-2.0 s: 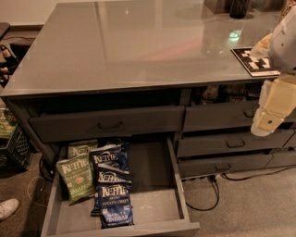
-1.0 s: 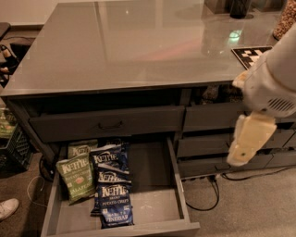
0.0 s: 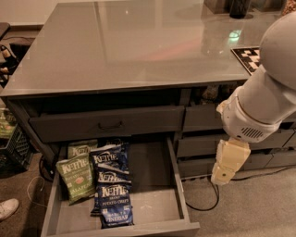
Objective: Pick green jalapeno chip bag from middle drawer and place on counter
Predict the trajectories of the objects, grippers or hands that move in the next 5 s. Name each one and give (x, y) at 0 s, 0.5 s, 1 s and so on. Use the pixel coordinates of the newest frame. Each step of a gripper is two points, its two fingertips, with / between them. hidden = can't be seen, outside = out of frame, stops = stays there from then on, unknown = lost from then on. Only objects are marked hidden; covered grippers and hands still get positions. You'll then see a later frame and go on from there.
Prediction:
robot gripper: (218, 183)/(216, 130) (202, 190)/(202, 140) (178, 193)/(179, 147) (172, 194)/(172, 150) (161, 197)/(162, 153) (147, 199)/(150, 155) (134, 201)/(139, 158) (126, 201)/(129, 159) (119, 201)/(120, 161) (112, 201)/(113, 161) (99, 195)/(99, 159)

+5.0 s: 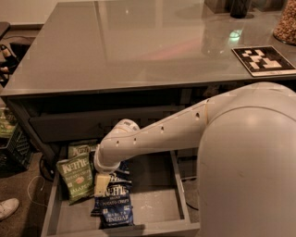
green jalapeno chip bag: (77, 178) (77, 178) (77, 178) (77, 178) (77, 178) (77, 178) (77, 178) (77, 180) (77, 184) (77, 187) (78, 187)
robot gripper: (99, 195)/(99, 159) (98, 196)/(97, 159) (91, 193)/(91, 157) (85, 188)/(86, 155) (82, 185)/(83, 154) (81, 184)/(82, 154) (83, 182)/(83, 153) (85, 184)/(85, 156) (85, 181)/(85, 161) (85, 178)/(85, 166) (86, 174)/(86, 170)

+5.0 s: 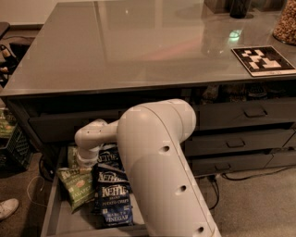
green jalapeno chip bag: (78, 187) (77, 185) (76, 180) (73, 172) (71, 163) (71, 163) (69, 160) (73, 153) (74, 147) (77, 137) (85, 119)
robot gripper: (86, 174)/(86, 170) (86, 174)/(86, 170) (84, 169)/(85, 165) (82, 162)/(82, 159) (79, 156)/(80, 152) (79, 154)/(80, 151) (78, 151)/(78, 148) (78, 145)/(79, 141) (79, 139)/(80, 135) (83, 129)/(83, 125) (91, 111)/(91, 107)

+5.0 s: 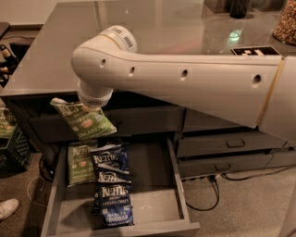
green jalapeno chip bag: (85, 119) (88, 108) (88, 103) (89, 87) (94, 70) (97, 57) (98, 49) (96, 51) (94, 53) (95, 56) (95, 58)
robot gripper: (91, 111)/(91, 107) (94, 99)/(95, 95) (95, 94)/(95, 90) (94, 77)/(95, 74) (99, 59)/(99, 55) (101, 44)/(101, 41) (101, 35)/(101, 31) (102, 37)/(102, 34) (101, 39)/(102, 36) (101, 46)/(102, 34) (101, 54)/(103, 32)

